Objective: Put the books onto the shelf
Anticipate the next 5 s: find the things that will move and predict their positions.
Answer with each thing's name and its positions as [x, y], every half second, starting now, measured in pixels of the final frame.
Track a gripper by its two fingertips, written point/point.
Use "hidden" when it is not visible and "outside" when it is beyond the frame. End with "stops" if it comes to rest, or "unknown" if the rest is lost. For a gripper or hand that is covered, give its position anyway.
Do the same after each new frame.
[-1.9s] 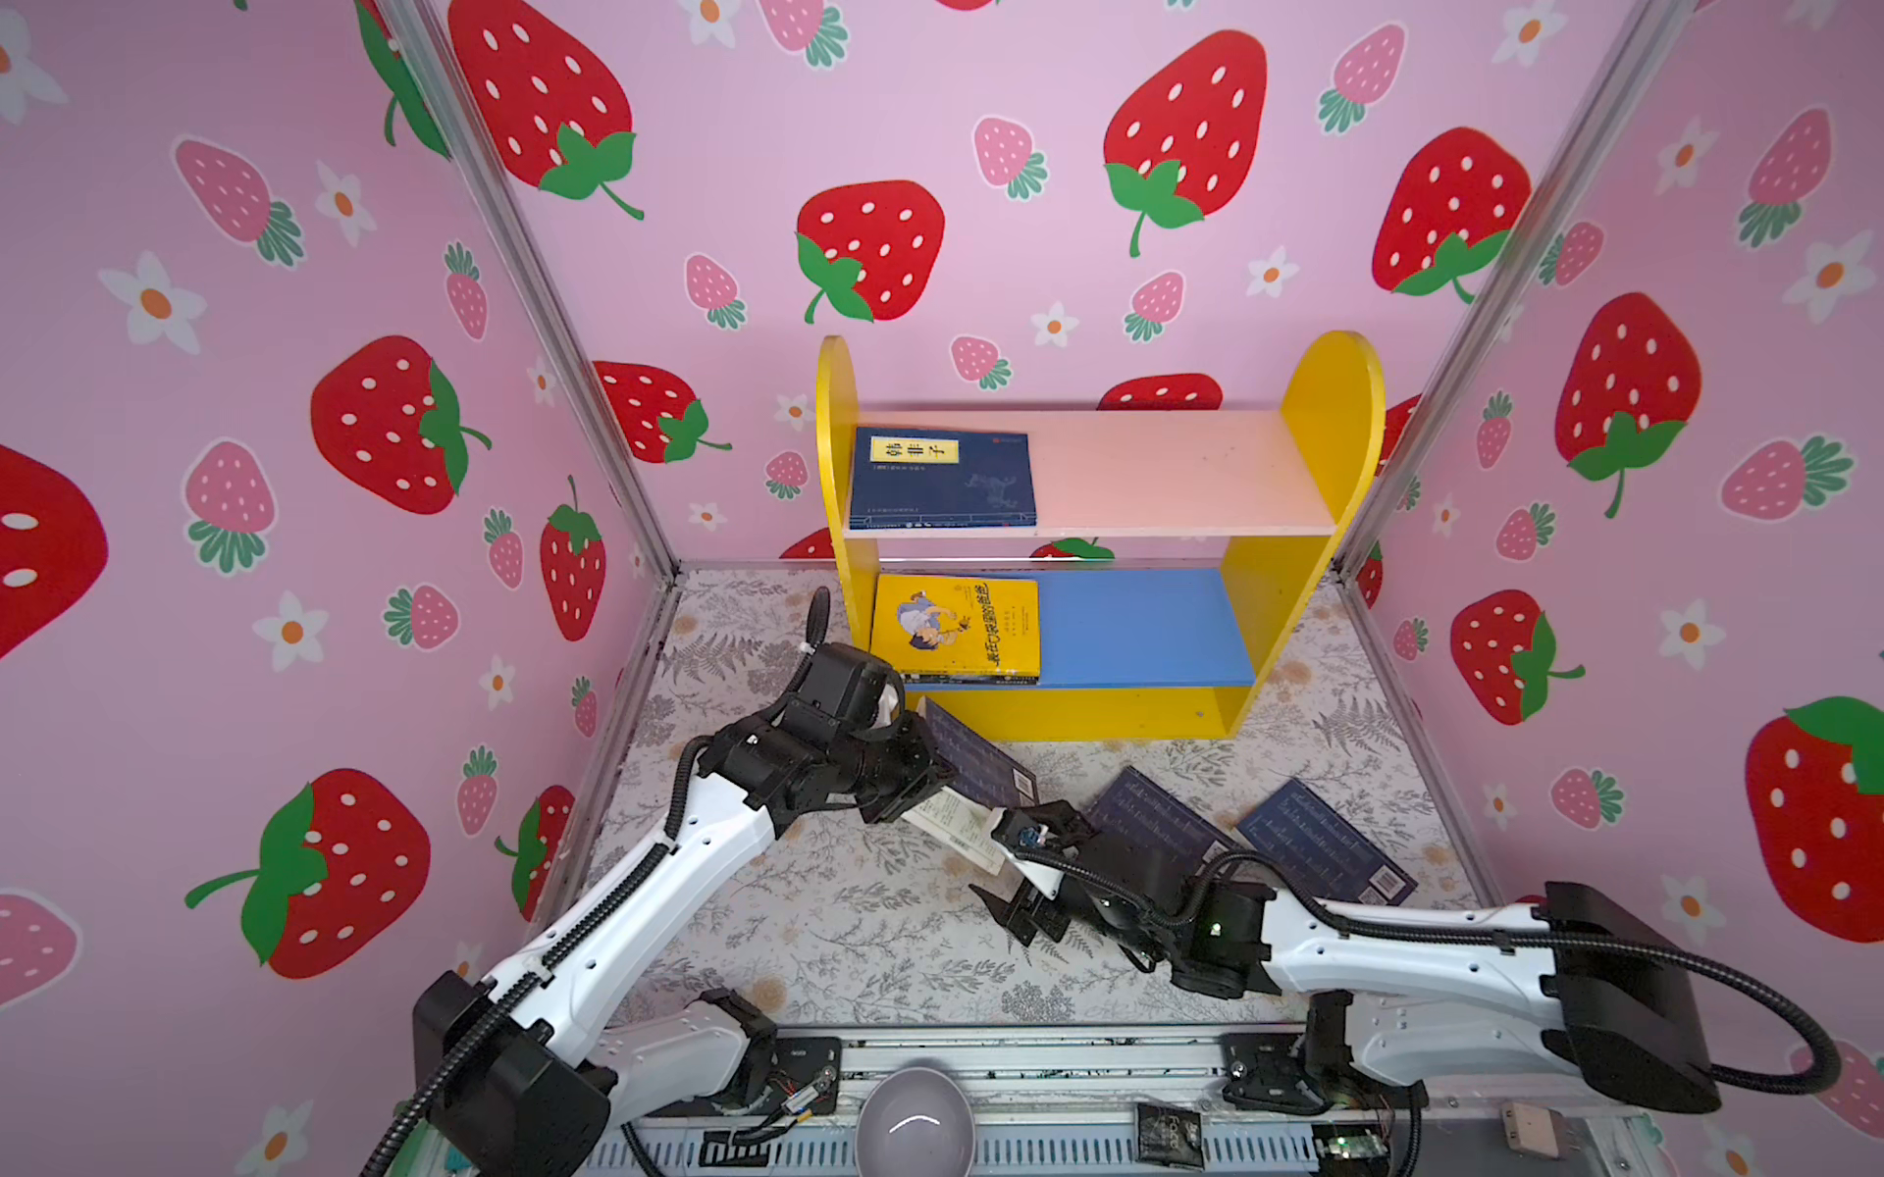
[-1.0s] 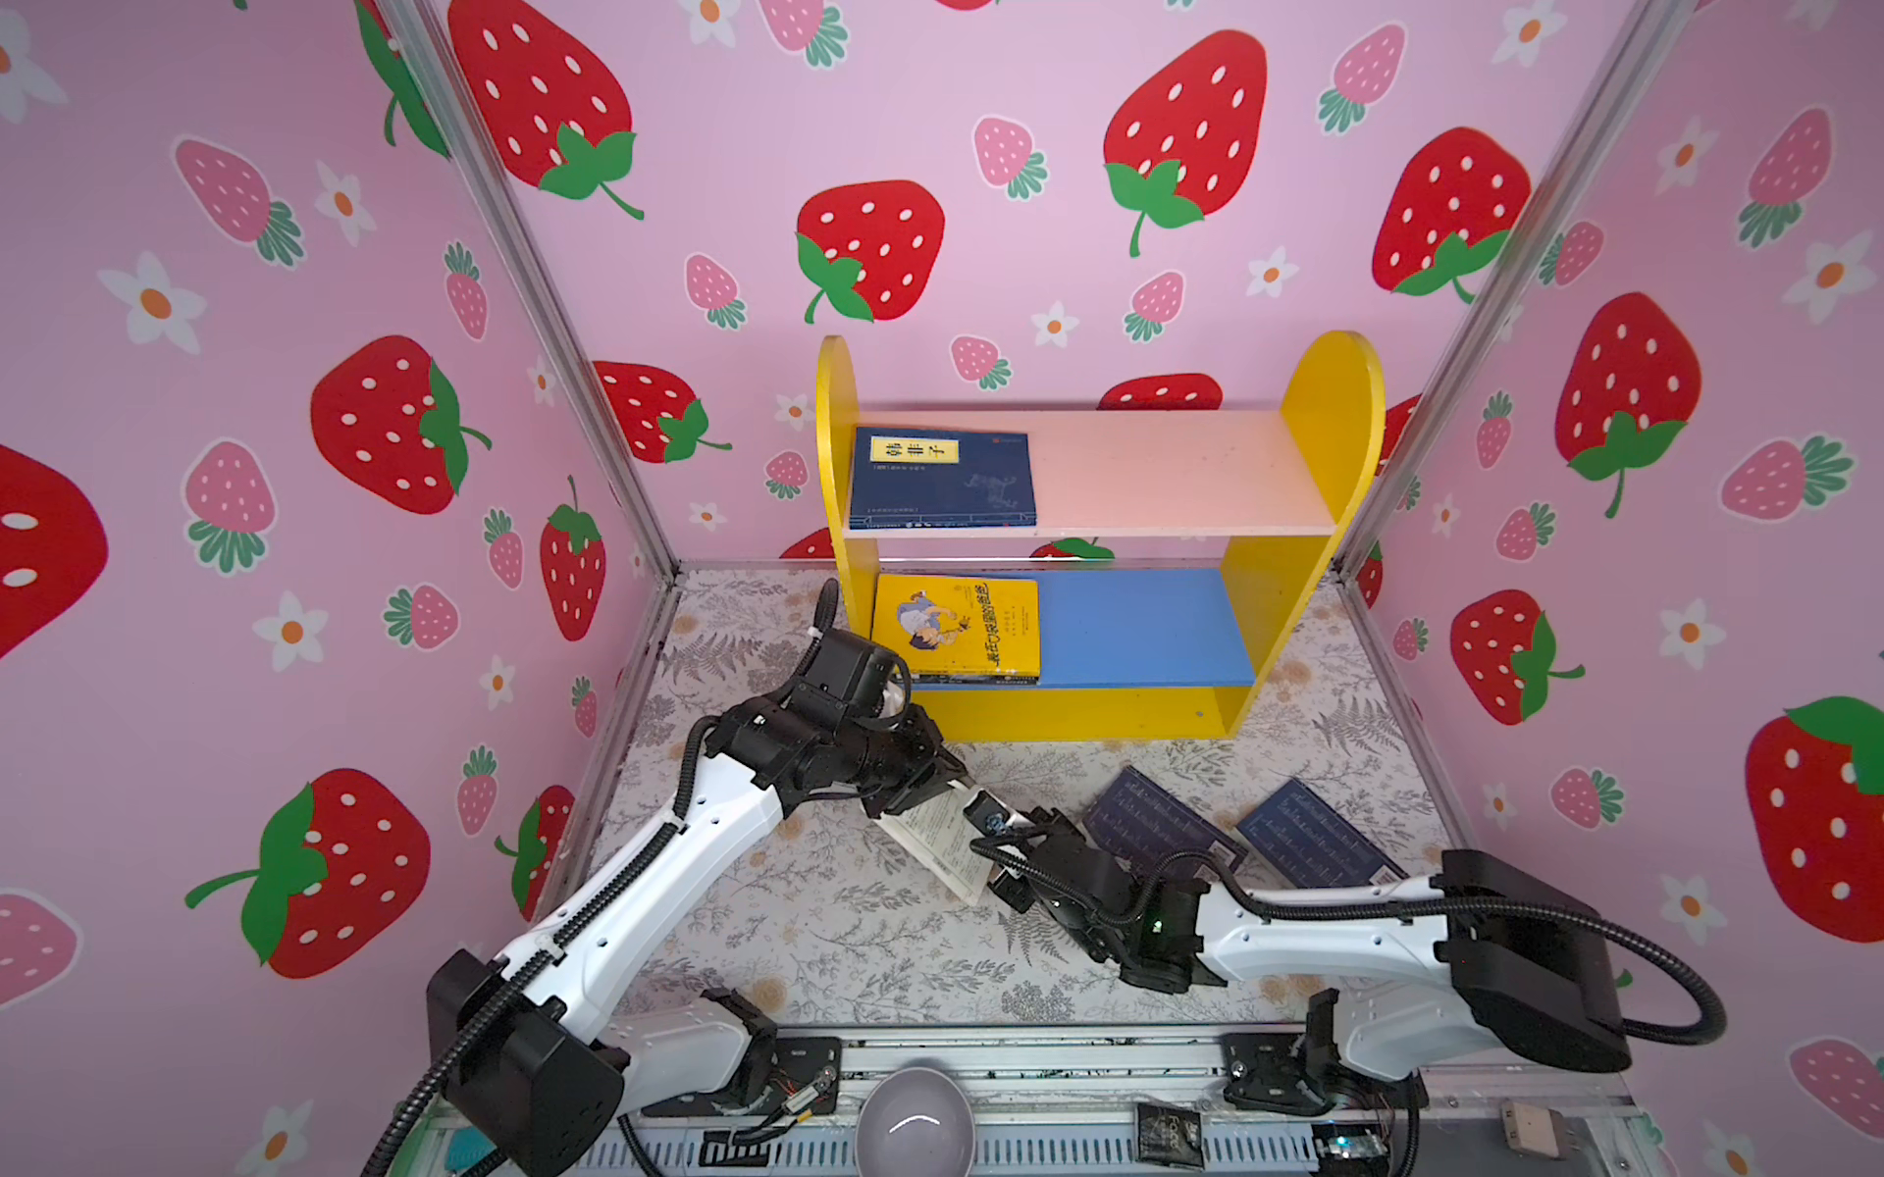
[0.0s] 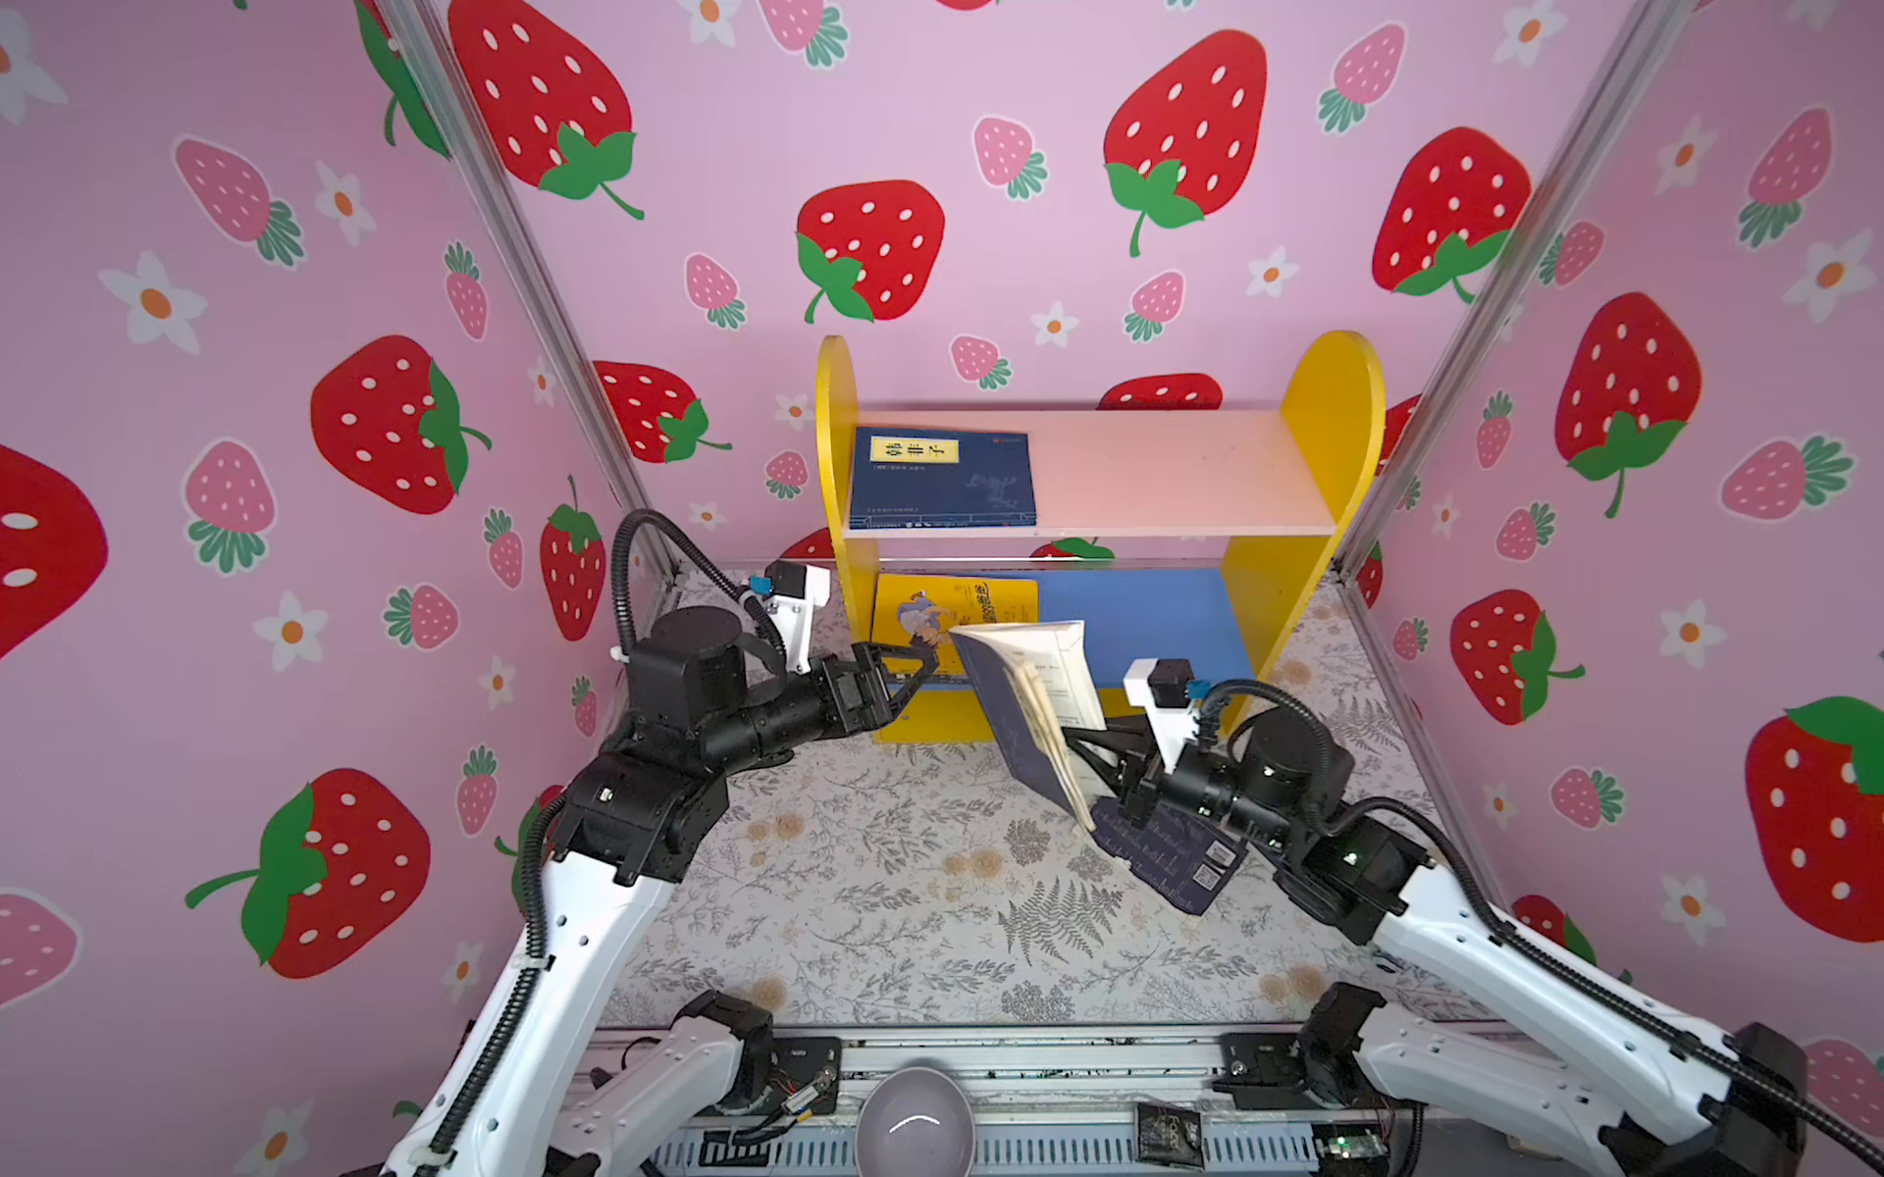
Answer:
dark blue book with three-character title: [1033, 715] [1041, 671] [1042, 653] [1005, 533] [993, 422] [1010, 406] [1017, 408] [1029, 411] [1032, 410] [1009, 415] [955, 413]
robot's left gripper: [892, 660]/[936, 653] [983, 663]/[1003, 705] [1010, 675]/[1012, 687] [994, 599]/[997, 603] [969, 437]/[972, 436] [1003, 448]/[1007, 447] [1020, 455]/[1023, 455] [912, 467]/[955, 461] [864, 455]/[897, 446] [926, 448]/[928, 447] [879, 454]/[881, 451]
robot's right gripper: [1062, 730]/[1065, 726] [1094, 682]/[1095, 675] [1081, 670]/[1080, 661] [1121, 613]/[1138, 570] [1097, 571]/[1105, 539] [1085, 519]/[1065, 507] [1072, 507]/[1066, 504] [1074, 497]/[1072, 497] [1092, 493]/[1089, 492] [1078, 496]/[1075, 497] [1092, 443]/[1095, 447]

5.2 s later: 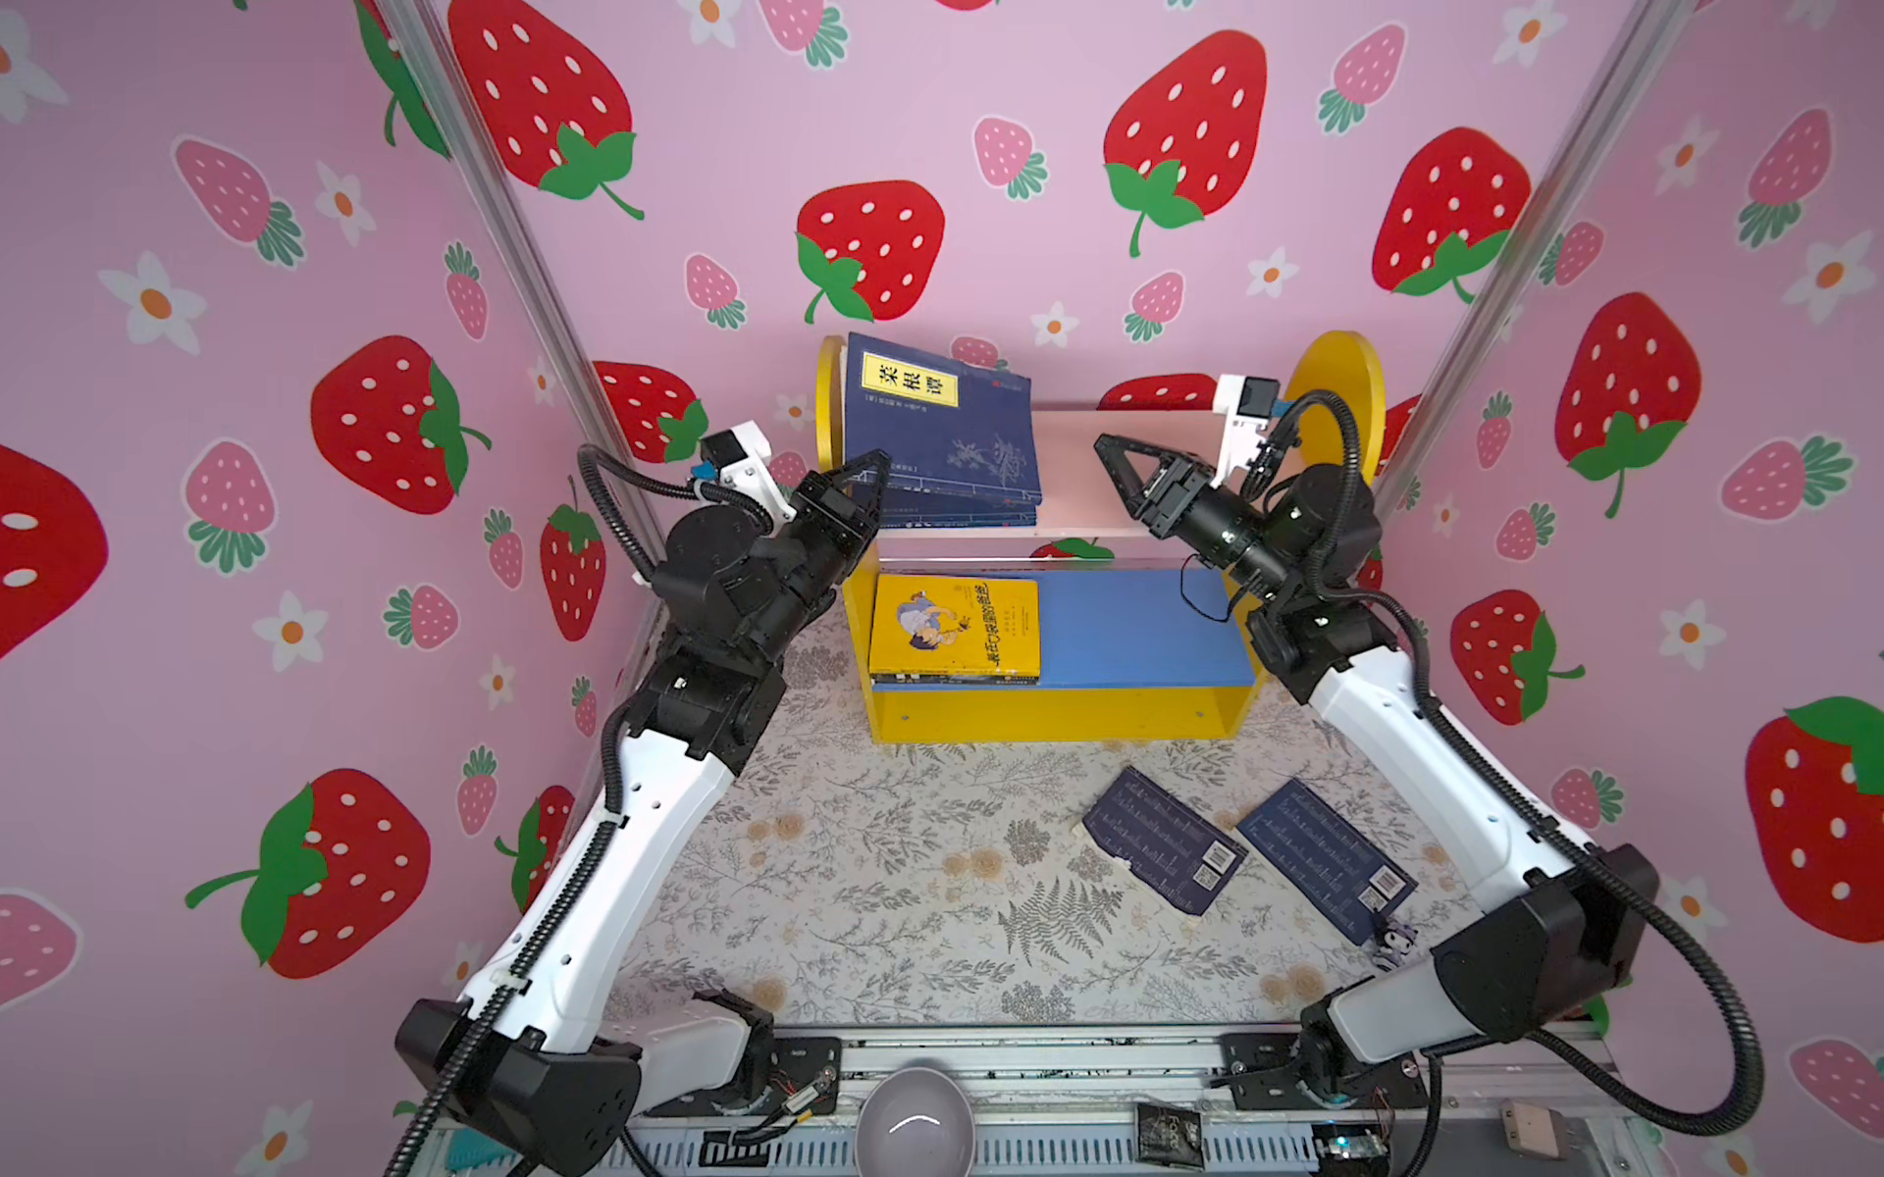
dark blue book with three-character title: [939, 418] [942, 438] [941, 441] [939, 444] [940, 446] [944, 451] [940, 460] stops
robot's left gripper: [880, 457]/[882, 453] [886, 466]/[887, 462] [884, 471]/[885, 466] [882, 471]/[883, 467] [881, 473]/[882, 469] [885, 478]/[885, 474] [879, 488]/[882, 476] [815, 511]/[835, 463] [787, 509]/[840, 498] [814, 520]/[862, 527] [826, 517]/[865, 524]
robot's right gripper: [1104, 437]/[1117, 440] [1035, 419]/[1062, 415] [1015, 448]/[1044, 444] [1013, 450]/[1044, 445] [1012, 453]/[1044, 445] [1008, 453]/[1042, 442] [986, 450]/[1018, 437] [984, 452]/[1015, 439] [968, 452]/[1023, 428] [994, 467]/[1059, 423] [978, 521]/[1032, 481]

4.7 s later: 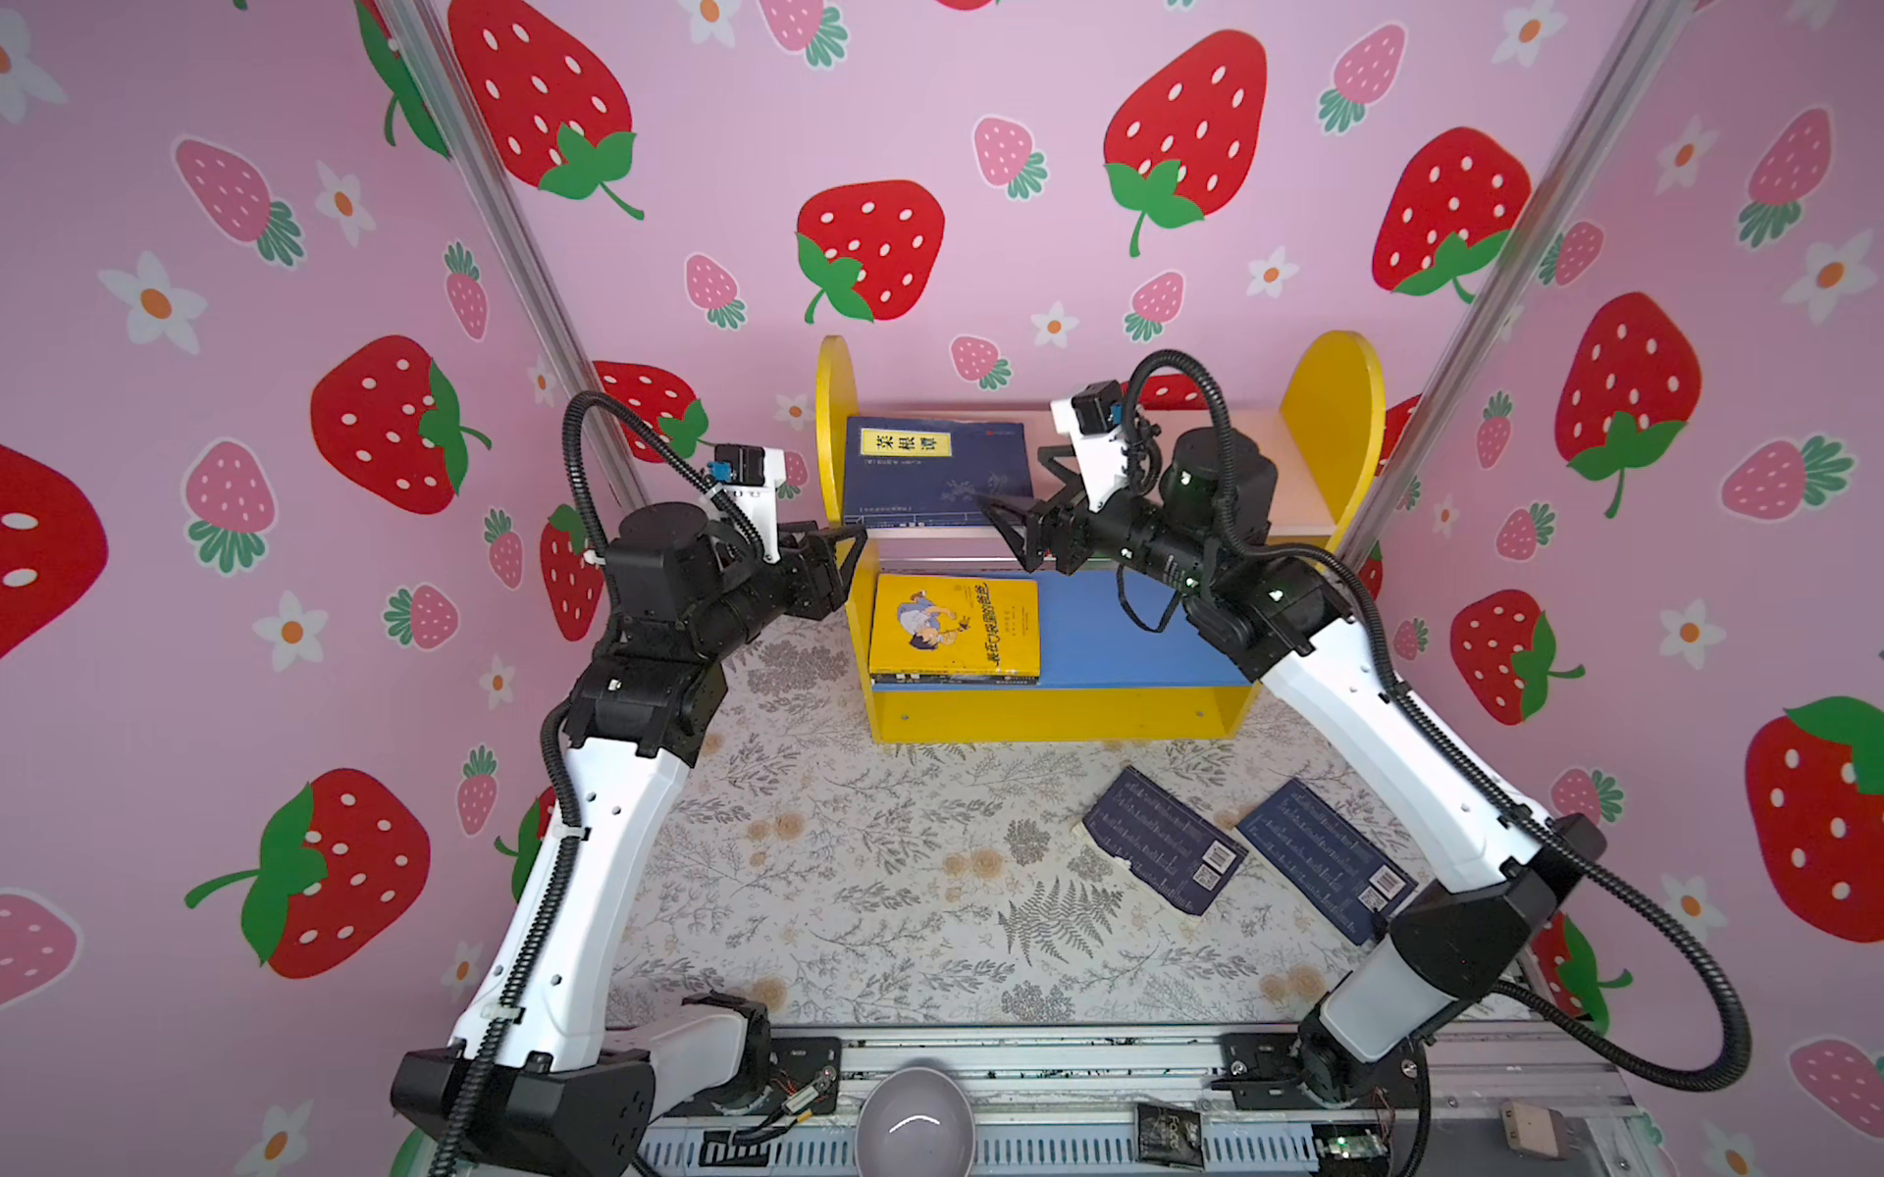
robot's left gripper: [819, 520]/[863, 526] [829, 514]/[865, 520] [831, 506]/[859, 511] [798, 543]/[851, 547] [901, 695]/[946, 693] [1005, 790]/[1052, 796] [1020, 816]/[1063, 808] [1040, 844]/[1077, 829] [1077, 832]/[1108, 815] [1095, 819]/[1116, 805] [1103, 808]/[1118, 797]
robot's right gripper: [983, 498]/[1040, 454] [978, 517]/[1029, 480] [977, 512]/[1026, 476] [1012, 534]/[1074, 492] [1139, 698]/[1214, 690] [1169, 818]/[1242, 830] [1125, 819]/[1174, 829] [1145, 814]/[1205, 825] [1109, 816]/[1154, 819] stops

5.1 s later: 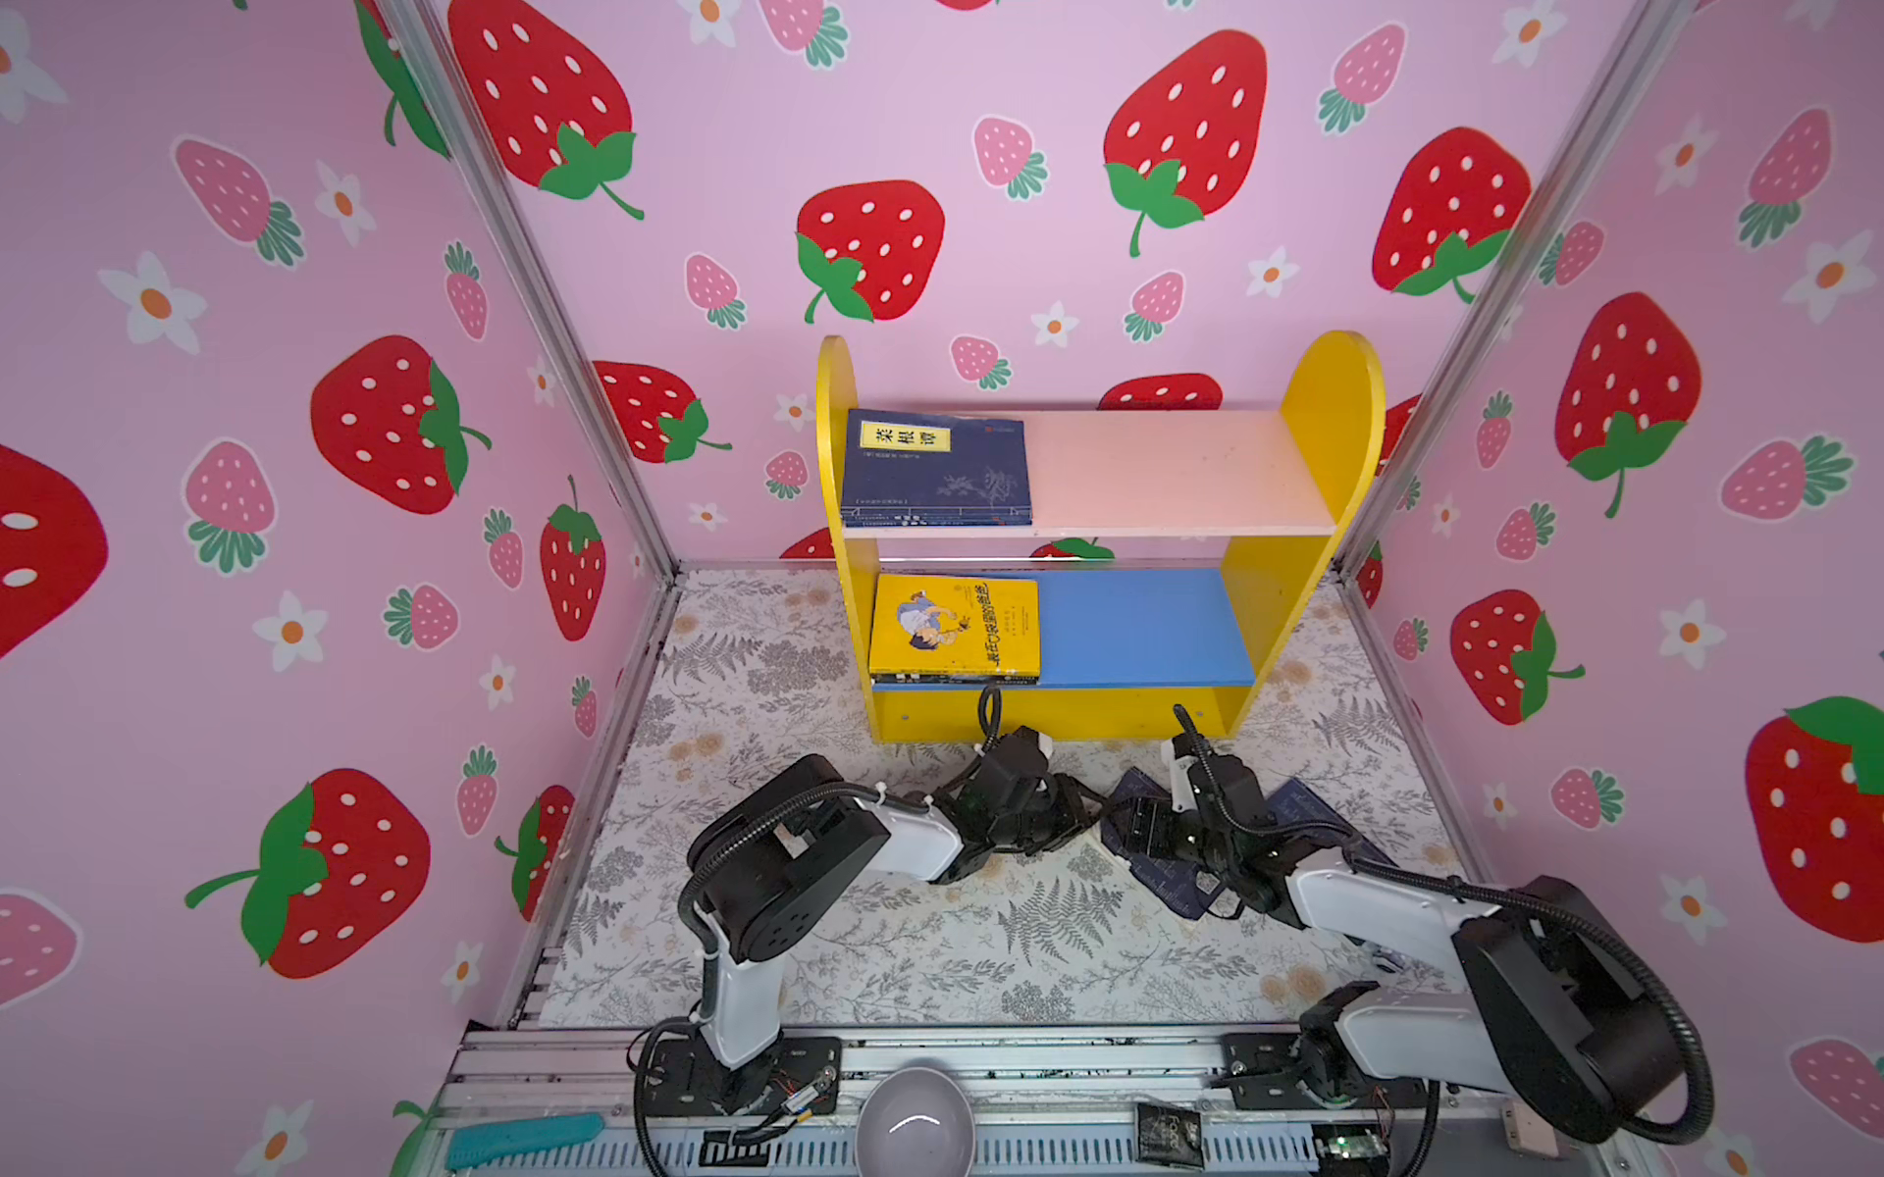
dark blue book with long title label: [1169, 842] [1169, 842] [1154, 816] [1139, 789] [1116, 770] [1081, 762] [1061, 734] [1063, 643] [1017, 554] [951, 548] [960, 541]
robot's left gripper: [1104, 807]/[1118, 797] [1113, 808]/[1126, 799] [1116, 822]/[1119, 820] [1119, 781]/[1121, 781] [1080, 727]/[1083, 728] [1017, 749]/[1019, 753] [1013, 717]/[1015, 721] [861, 599]/[936, 627] [885, 563]/[951, 576] [825, 554]/[885, 558] [834, 541]/[895, 535]
robot's right gripper: [1107, 817]/[1150, 822] [1119, 816]/[1162, 823] [1123, 828]/[1168, 834] [1149, 759]/[1204, 749] [1144, 740]/[1201, 706] [1105, 798]/[1107, 736] [1086, 796]/[1084, 778] [1102, 698]/[1105, 693] [1055, 578]/[1062, 572] [1016, 585]/[1022, 580] [1025, 572]/[1031, 569]

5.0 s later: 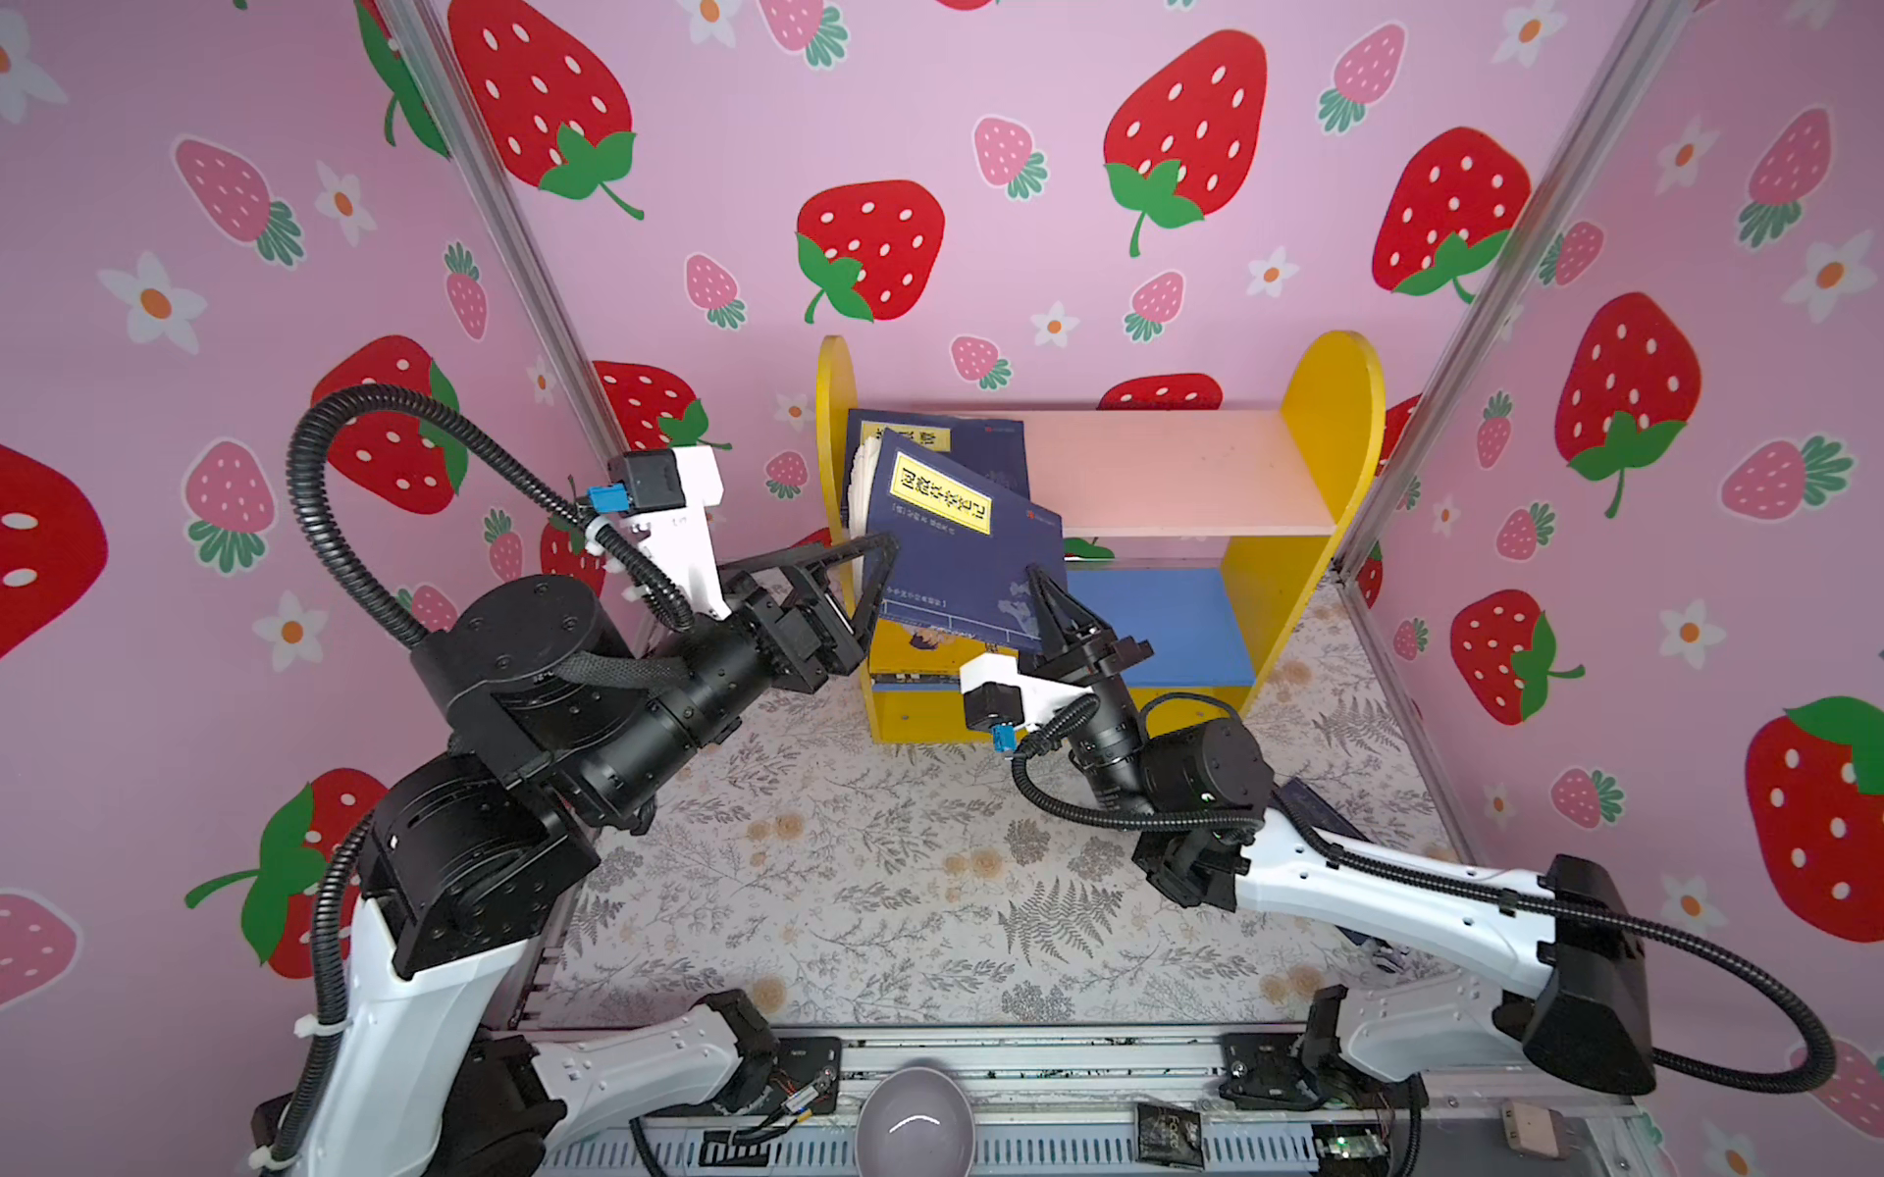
dark blue book with long title label: [960, 541] [960, 553] [957, 558] [936, 533] [933, 461] [954, 452] [967, 436] [983, 438] [986, 427] [984, 406] [982, 385]
robot's left gripper: [834, 541]/[895, 535] [860, 537]/[904, 530] [885, 531]/[914, 522] [891, 515]/[895, 514] [871, 418]/[875, 417] [891, 419]/[894, 421] [897, 407]/[899, 409] [912, 408]/[913, 410] [894, 407]/[916, 425] [853, 461]/[891, 478] [894, 433]/[903, 434]
robot's right gripper: [1025, 572]/[1031, 569] [1023, 578]/[1029, 575] [1026, 578]/[1033, 576] [993, 577]/[1037, 554] [1059, 552]/[1153, 471] [1096, 510]/[1080, 481] [1093, 559]/[1057, 525] [1066, 532]/[1055, 521] [1054, 509]/[1052, 507] [1074, 490]/[1072, 488] [1073, 487]/[1071, 485]

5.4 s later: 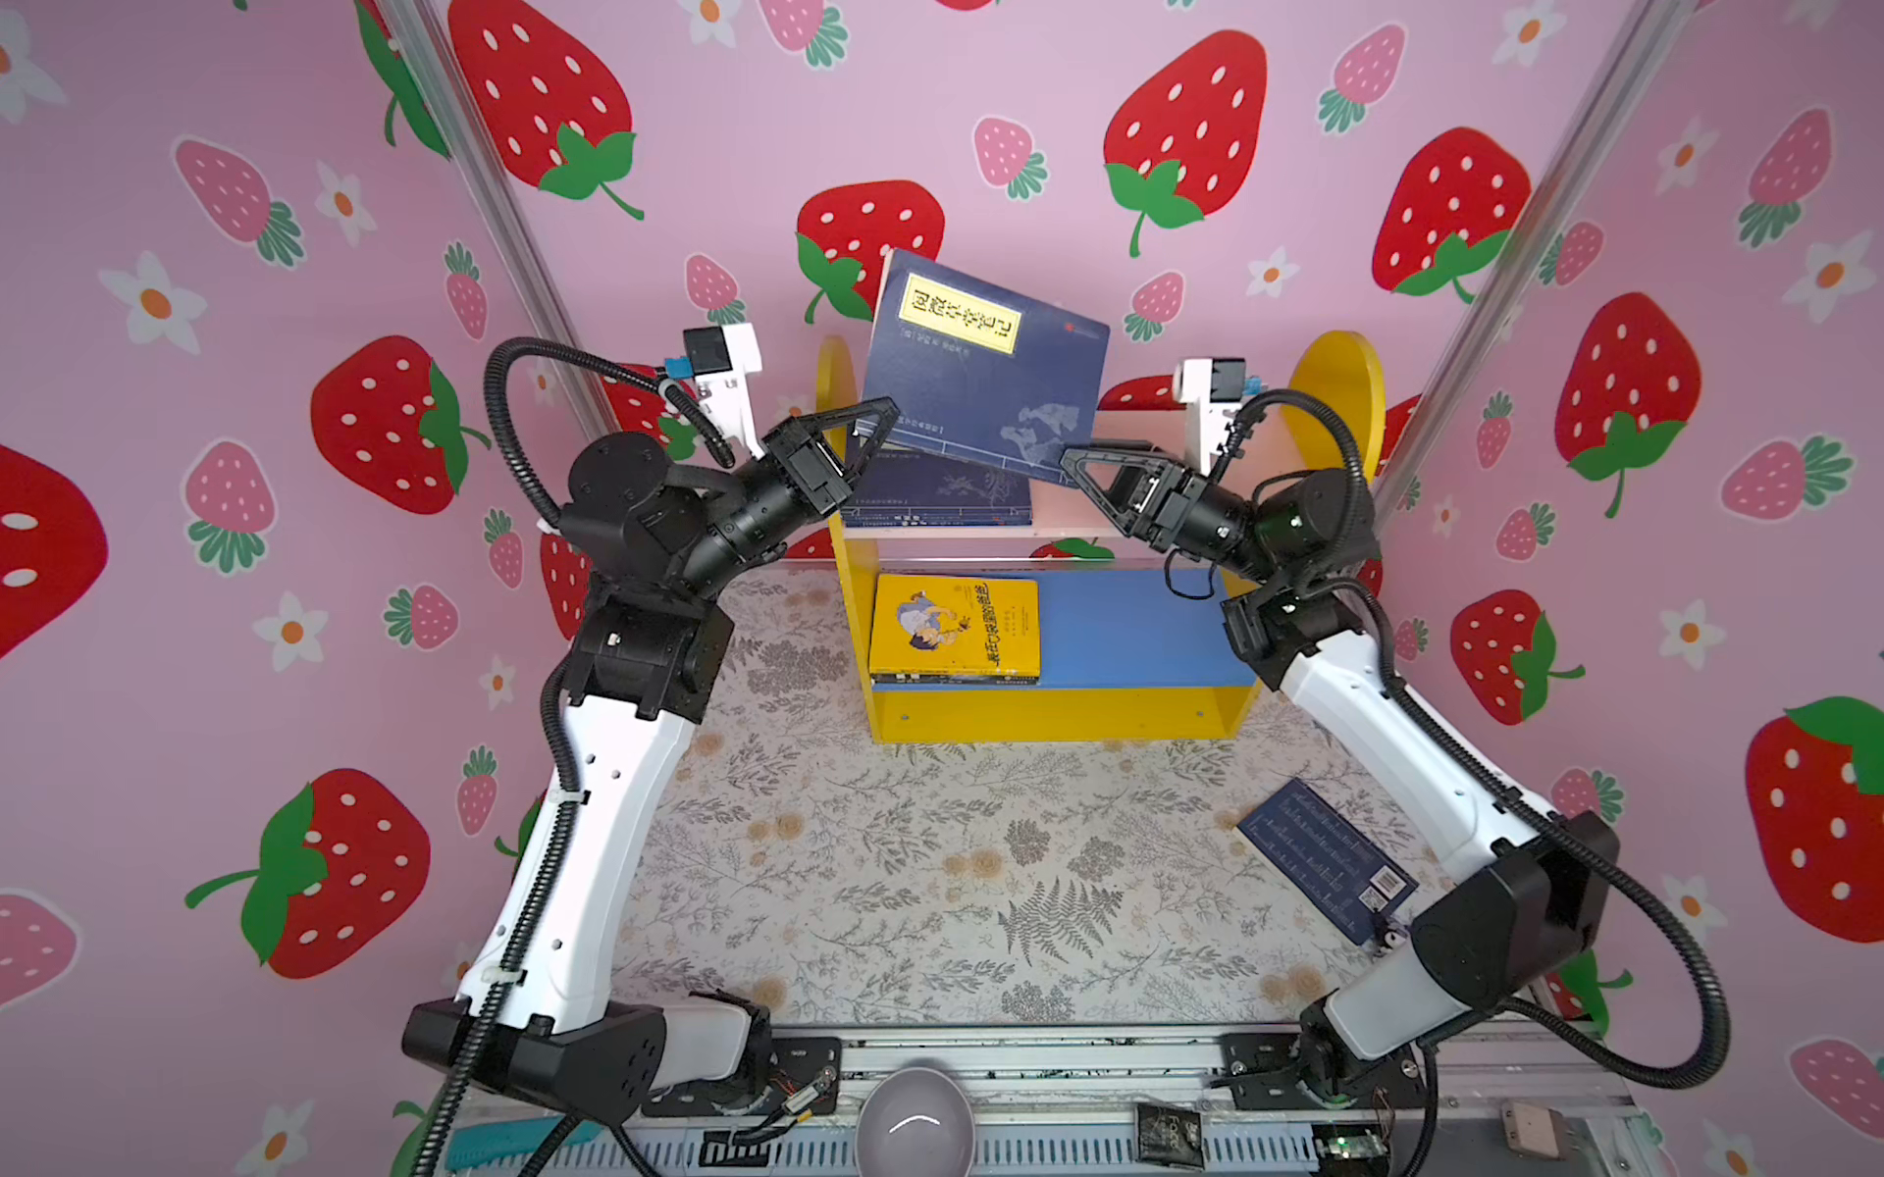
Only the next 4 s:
dark blue book with long title label: [980, 368] [956, 407] [937, 415] [933, 417] [937, 420] [941, 423] [940, 428] stops
robot's left gripper: [886, 409]/[888, 408] [886, 433]/[888, 430] [866, 433]/[868, 429] [875, 440]/[877, 436] [875, 440]/[877, 436] [868, 439]/[870, 435] [868, 442]/[870, 438] [867, 446]/[869, 442] [856, 459]/[871, 432]
robot's right gripper: [1067, 451]/[1062, 442] [1066, 420]/[1092, 417] [1038, 432]/[1064, 426] [1007, 447]/[1039, 435] [1013, 444]/[1047, 431] [1013, 447]/[1046, 434] [1011, 446]/[1044, 432] [996, 456]/[1028, 440] [997, 456]/[1029, 442]

